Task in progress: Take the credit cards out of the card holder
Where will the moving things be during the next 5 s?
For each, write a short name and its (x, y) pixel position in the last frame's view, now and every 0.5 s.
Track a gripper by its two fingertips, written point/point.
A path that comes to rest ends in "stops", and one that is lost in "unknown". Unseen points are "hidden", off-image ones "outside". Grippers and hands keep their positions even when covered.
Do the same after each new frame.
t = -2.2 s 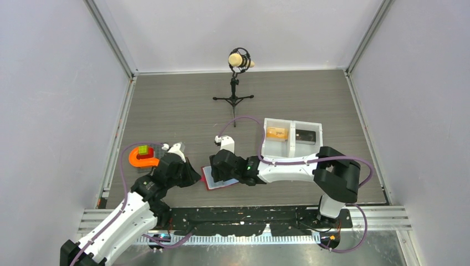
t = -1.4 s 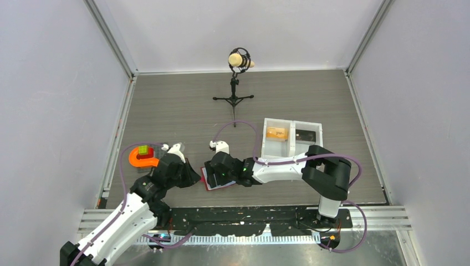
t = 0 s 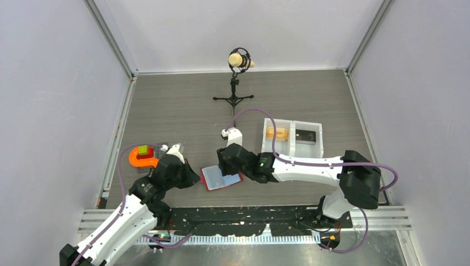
black credit card: hidden hidden (212, 178) (212, 176) (211, 174) (210, 175) (210, 176) (210, 176) (210, 176) (214, 171) (220, 168)
robot's right gripper: (220, 166)/(230, 162) (208, 183)/(220, 175) (211, 181)/(222, 175) (225, 173)/(237, 167) (220, 168)/(231, 161) (210, 179)/(221, 169) (207, 181)/(218, 171) (207, 181)/(218, 171) (209, 179)/(219, 171) (214, 173)/(225, 165) (226, 164)/(236, 158)

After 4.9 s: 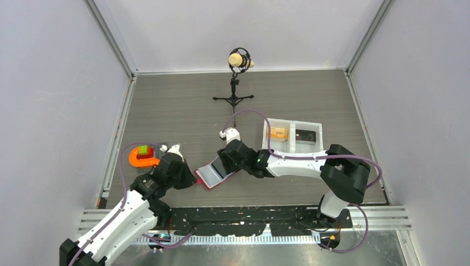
red card holder: (215, 172) (215, 173) (216, 173) (212, 177) (209, 183) stops
black credit card: (220, 168) (220, 170) (220, 170) (217, 174) (215, 179) stops
robot's left gripper: (194, 180)/(195, 180) (189, 173)/(196, 171) (201, 174)/(208, 173) (202, 177)/(208, 175) (201, 178)/(206, 176) (201, 180)/(207, 178) (202, 180)/(208, 177) (204, 180)/(209, 178) (206, 180)/(209, 178) (207, 179)/(208, 179) (204, 179)/(204, 178)
robot's right gripper: (224, 165)/(235, 159) (223, 165)/(233, 159) (223, 169)/(230, 165) (220, 178)/(225, 175) stops

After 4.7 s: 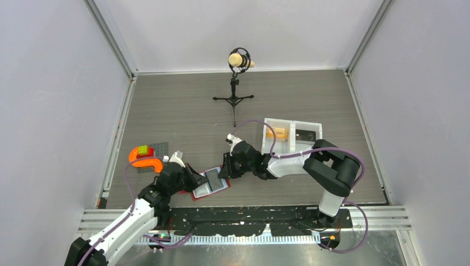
black credit card: (214, 180) (214, 181) (215, 182) (215, 183) (215, 183) (211, 182) (206, 179) (206, 173) (209, 169) stops
robot's left gripper: (206, 179)/(207, 179) (204, 179)/(204, 179) (206, 179)/(206, 179) (209, 180)/(209, 180) (207, 179)/(208, 179) (203, 179)/(204, 179) (199, 175)/(199, 175) (200, 171)/(200, 171) (202, 169)/(202, 169) stops
robot's right gripper: (219, 176)/(222, 175) (221, 175)/(224, 174) (224, 175)/(226, 175) (219, 177)/(222, 176) (218, 177)/(221, 177) (220, 175)/(222, 174) (222, 174)/(225, 173) (220, 163)/(225, 159) (223, 172)/(225, 160) (221, 181)/(221, 170) (221, 174)/(220, 172)

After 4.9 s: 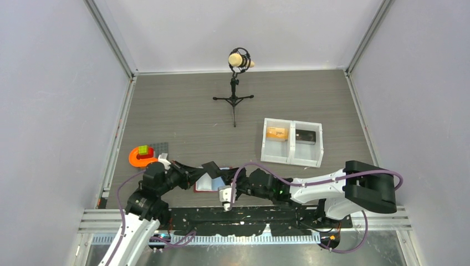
black credit card: (212, 170) (212, 170) (222, 169) (221, 168) (222, 178) (223, 189) (220, 187) (219, 168) (216, 145) (211, 137) (209, 136)
robot's left gripper: (205, 170)/(205, 169) (204, 171)/(206, 162) (196, 169)/(202, 162) (196, 161)/(203, 163) (211, 165)/(216, 170) (218, 172)/(223, 177) (222, 177)/(222, 177) (218, 160)/(218, 160) (205, 139)/(205, 139) (199, 133)/(199, 133) (197, 134)/(197, 134)
robot's right gripper: (221, 176)/(221, 171) (219, 171)/(219, 171) (221, 170)/(221, 170) (230, 167)/(230, 167) (231, 180)/(231, 180) (232, 184)/(231, 184) (229, 181)/(228, 180) (231, 162)/(235, 156) (234, 144)/(238, 142) (225, 139)/(227, 139) (217, 139)/(218, 139)

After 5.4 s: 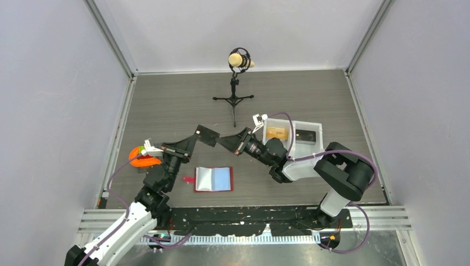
black credit card: (207, 136) (219, 126) (266, 114) (295, 119) (303, 128) (305, 132) stops
robot's left gripper: (195, 135)/(195, 134) (193, 148)/(196, 137) (183, 151)/(198, 145) (176, 159)/(196, 157) (173, 159)/(194, 159) stops
robot's right gripper: (217, 139)/(217, 139) (230, 130)/(230, 130) (270, 117)/(270, 117) (307, 119)/(307, 119) (313, 125)/(314, 125) (315, 128)/(316, 128) (313, 127)/(313, 128) stops

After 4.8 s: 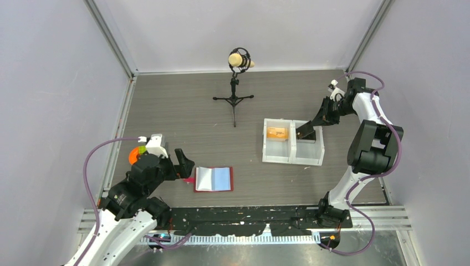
black credit card: (305, 130) (305, 133) (305, 135) (305, 136) (305, 136) (306, 136) (306, 137) (307, 140) (308, 148) stops
robot's right gripper: (312, 124)/(313, 125) (313, 123)/(315, 124) (316, 120)/(318, 121) (315, 143)/(315, 143) (313, 147)/(313, 147) (306, 144)/(306, 144) (304, 144)/(304, 144) (305, 138)/(305, 138) (305, 135)/(305, 135) (306, 128)/(307, 128) (283, 127)/(303, 127)

